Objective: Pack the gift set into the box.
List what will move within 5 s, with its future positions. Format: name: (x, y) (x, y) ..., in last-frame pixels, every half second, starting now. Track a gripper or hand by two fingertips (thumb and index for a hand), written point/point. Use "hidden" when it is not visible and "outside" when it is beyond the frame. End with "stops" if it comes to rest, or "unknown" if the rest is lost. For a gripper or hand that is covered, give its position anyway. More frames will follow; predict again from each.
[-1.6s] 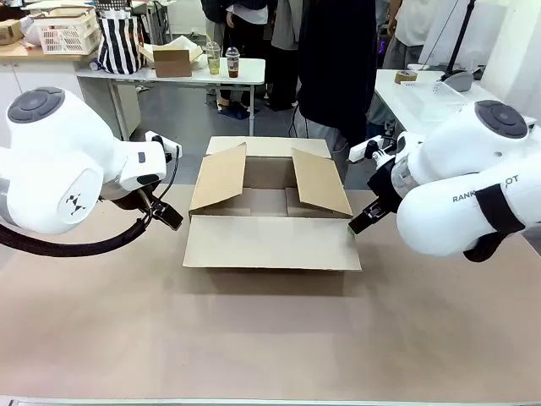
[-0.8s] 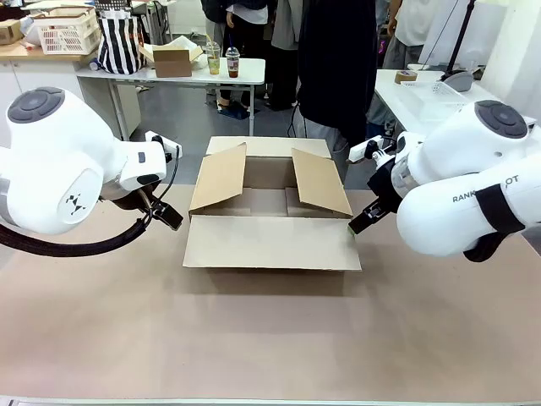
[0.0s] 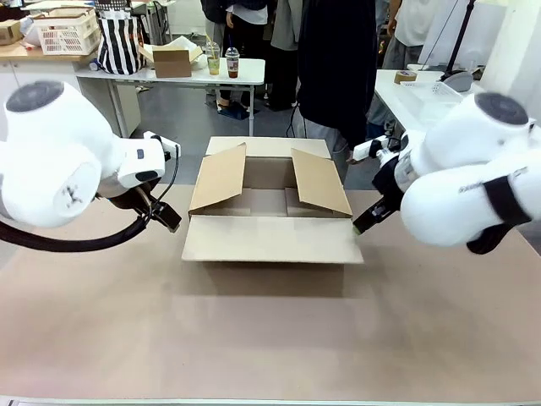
white marker with black cap: hidden hidden hidden (462, 138) (462, 138) (460, 137) (452, 130) (439, 115) (425, 101) (420, 96) (420, 97)
hand on the left: (347, 161)/(353, 164) (347, 160)/(352, 164) (347, 160)/(352, 164) (351, 159)/(356, 163) (392, 143)/(401, 145) (446, 129)/(458, 130) (437, 129)/(445, 131) (429, 111)/(436, 111) (420, 93)/(427, 91) (391, 109)/(394, 109) (349, 149)/(345, 154)
robot's left gripper: (175, 228)/(145, 210) (148, 193)/(111, 178) (150, 194)/(113, 181) (61, 93)/(76, 115) outside/(2, 55) outside/(8, 72) outside/(8, 71) (126, 53)/(119, 89) (222, 121)/(187, 130) (213, 101)/(181, 115) (265, 129)/(227, 135)
robot's right gripper: (384, 213)/(356, 230) (447, 151)/(406, 164) (457, 140)/(413, 154) (507, 111)/(491, 72) outside outside stops

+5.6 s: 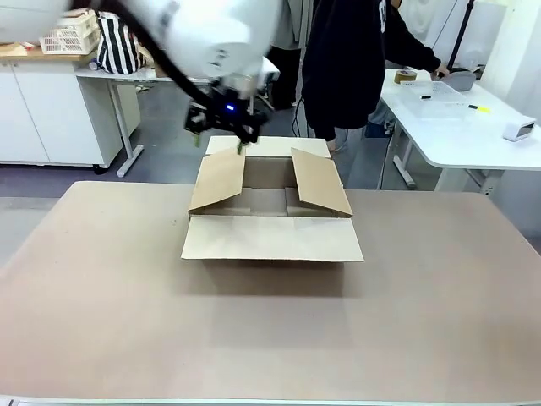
gray pouch with black strap: (457, 81) (438, 84) (428, 93) stops
white digital clock: (519, 129) (519, 129) (519, 129) (516, 127) (511, 126) (507, 124) (475, 92) (450, 91) (445, 98) stops
hand on the left: (336, 150)/(331, 156) (349, 154)/(341, 160) (388, 134)/(384, 141) (425, 128)/(427, 133) (460, 127)/(468, 130) (495, 127)/(509, 126) (469, 97)/(480, 95) (450, 94)/(458, 93) (455, 92)/(462, 90) (424, 94)/(423, 101) (363, 125)/(358, 137)
hand on the right: (440, 75)/(449, 74) (423, 72)/(434, 70) (419, 74)/(429, 77) outside outside outside outside outside outside (451, 70)/(464, 69) (459, 91)/(468, 93)
robot's left gripper: (240, 154)/(202, 145) (262, 161)/(226, 153) (255, 171)/(220, 161) (243, 181)/(209, 171) (227, 160)/(190, 148) (198, 142)/(158, 134) (184, 144)/(143, 147) (178, 145)/(142, 159) (175, 163)/(141, 179) stops

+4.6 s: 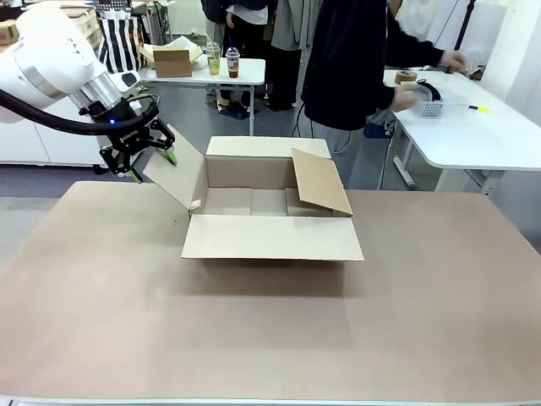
white plastic basket: (434, 100) (434, 100) (434, 100) (434, 100) (434, 100) (434, 100) hidden hidden (428, 100) (404, 98) (376, 98)
gray pouch with black strap: (427, 97) (427, 97) (427, 97) (427, 97) (427, 97) (427, 97) hidden hidden hidden hidden (369, 90)
white digital clock: (445, 99) (445, 99) (445, 99) (445, 99) (445, 99) (445, 99) hidden hidden hidden hidden (381, 96)
yellow and black highlighter: (478, 108) (478, 108) hidden hidden hidden hidden hidden hidden hidden hidden (391, 98)
hand on the left: (416, 96)/(413, 104) (350, 132)/(344, 145) (360, 139)/(353, 148) (358, 144)/(352, 151) (350, 146)/(344, 154) (345, 148)/(339, 156) outside outside (441, 108)/(453, 106) (407, 99)/(410, 103) (368, 93)/(364, 102)
hand on the right: (451, 70)/(464, 69) (461, 96)/(469, 99) outside outside outside outside outside outside outside outside (384, 78)/(392, 83)
robot's right gripper: outside outside (401, 119)/(355, 104) (367, 149)/(323, 144) (348, 149)/(307, 154) (320, 163)/(286, 175) (328, 173)/(294, 189) (358, 157)/(323, 175) (397, 152)/(356, 162) (400, 178)/(364, 171) (390, 187)/(361, 169)

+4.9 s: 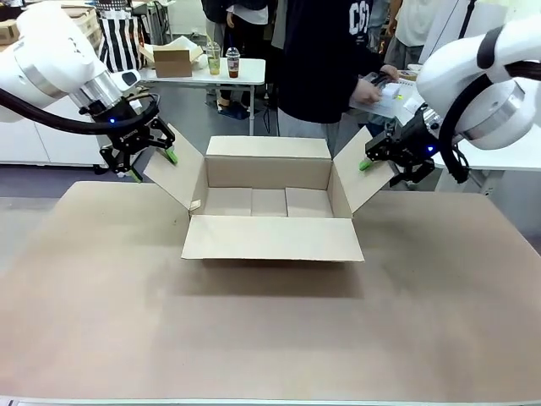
white plastic basket: (385, 97) (344, 103) (306, 110) (283, 125) (269, 156) (270, 192) (270, 198) stops
gray pouch with black strap: (378, 89) (336, 95) (298, 103) (277, 116) (264, 147) (265, 187) (265, 194) stops
white digital clock: (390, 95) (347, 102) (309, 112) (287, 128) (273, 162) (274, 201) (274, 208) stops
white marker with black cap: hidden hidden hidden hidden (318, 163) (316, 199) (315, 206) stops
yellow and black highlighter: (398, 96) (364, 107) (333, 119) (317, 139) (308, 172) (308, 207) (308, 211) stops
hand on the left: (380, 92)/(375, 101) (320, 94)/(317, 104) (266, 98)/(262, 107) (233, 109)/(226, 115) (213, 141)/(205, 146) (214, 184)/(207, 191) (220, 179)/(208, 190) (227, 162)/(209, 177) outside outside outside
hand on the right: (389, 76)/(396, 81) (365, 87)/(373, 91) (344, 99)/(353, 102) (334, 115)/(344, 120) (327, 145)/(338, 151) (325, 181)/(335, 188) (322, 179)/(333, 189) (317, 165)/(333, 179) outside (332, 152)/(334, 156) outside

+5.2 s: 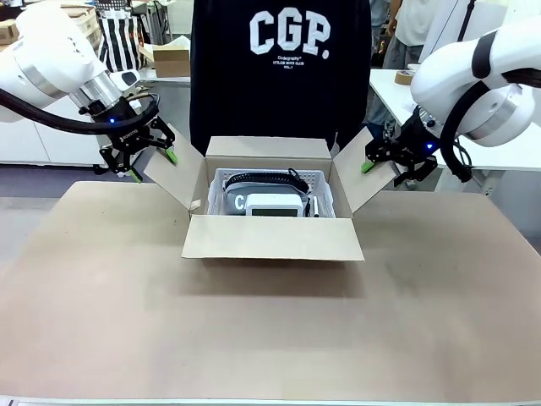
hand on the left: outside outside outside (189, 157)/(170, 170) (203, 155)/(199, 165) (210, 154)/(212, 164) (211, 154)/(213, 165) (218, 160)/(210, 169) (247, 182)/(237, 197) (264, 220)/(248, 243) (263, 213)/(253, 236)
hand on the right: outside outside (350, 177)/(355, 185) (366, 160)/(375, 171) (336, 163)/(340, 168) (330, 158)/(327, 168) (326, 156)/(320, 169) (299, 160)/(303, 173) (284, 161)/(293, 176) stops
robot's left gripper: (175, 163)/(142, 181) (174, 156)/(141, 174) (141, 87)/(116, 120) (41, 61)/(67, 118) (62, 60)/(80, 114) stops
robot's right gripper: (394, 186)/(363, 171) (396, 173)/(366, 156) (449, 87)/(435, 40) (498, 114)/(515, 54) (493, 100)/(506, 40) stops

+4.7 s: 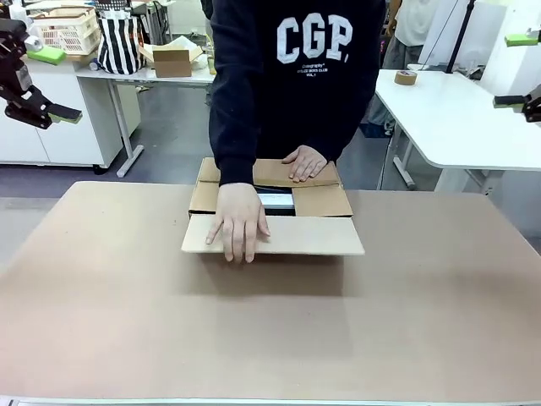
brown cardboard box: (270, 201) (270, 201) (270, 201) (270, 201) (274, 206) (279, 212) (280, 218) (277, 224) (274, 228) stops
hand on the left: (268, 235)/(249, 261) (259, 199)/(255, 219) (249, 171)/(255, 185) (232, 173)/(226, 185) (234, 175)/(217, 190) (241, 177)/(213, 195) (246, 178)/(212, 196) (248, 175)/(215, 190) (249, 173)/(218, 185) stops
hand on the right: (282, 162)/(291, 178) (283, 162)/(291, 177) (288, 163)/(296, 178) (309, 173)/(321, 186) (314, 175)/(324, 187) (314, 174)/(322, 185) (313, 175)/(322, 186) (308, 177)/(324, 191) (305, 179)/(326, 195) stops

